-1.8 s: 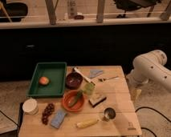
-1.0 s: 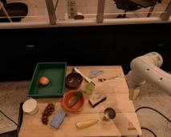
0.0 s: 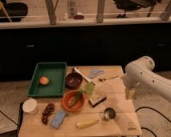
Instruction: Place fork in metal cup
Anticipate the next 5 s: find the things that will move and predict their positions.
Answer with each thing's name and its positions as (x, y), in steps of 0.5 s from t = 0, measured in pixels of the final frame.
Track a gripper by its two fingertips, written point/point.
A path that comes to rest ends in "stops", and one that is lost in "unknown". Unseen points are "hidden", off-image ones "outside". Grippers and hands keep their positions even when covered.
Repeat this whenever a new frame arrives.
robot's right gripper: (128, 98)/(122, 80) (126, 98)/(119, 80) (123, 96)/(116, 79) (122, 95)/(114, 78) (121, 94)/(113, 78) (120, 93)/(112, 77) (119, 92)/(111, 77) (118, 91)/(110, 76) (117, 90)/(109, 76) (116, 89)/(108, 75) (115, 89)/(108, 75)

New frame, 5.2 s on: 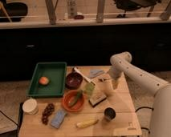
robot's right gripper: (114, 89)/(107, 75) (114, 88)/(107, 75) (113, 88)/(107, 75) (113, 88)/(107, 75) (112, 88)/(107, 75) (112, 88)/(107, 76) (112, 88)/(108, 76) (112, 89)/(108, 76) (112, 88)/(108, 77) (112, 87)/(109, 79) (112, 84)/(111, 79)

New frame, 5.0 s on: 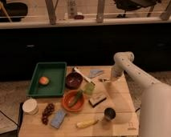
robot's right gripper: (112, 84)/(111, 79) (113, 85)/(111, 78) (114, 86)/(110, 77) (115, 87)/(109, 74) (113, 88)/(108, 75) (113, 88)/(107, 75) (112, 88)/(107, 75) (112, 88)/(107, 76) (112, 88)/(108, 76) (111, 88)/(108, 78) (111, 84)/(110, 80)

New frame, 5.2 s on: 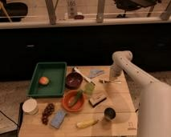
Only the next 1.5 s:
robot's right gripper: (111, 82)/(110, 80) (113, 84)/(111, 79) (114, 87)/(109, 75) (113, 87)/(108, 74)

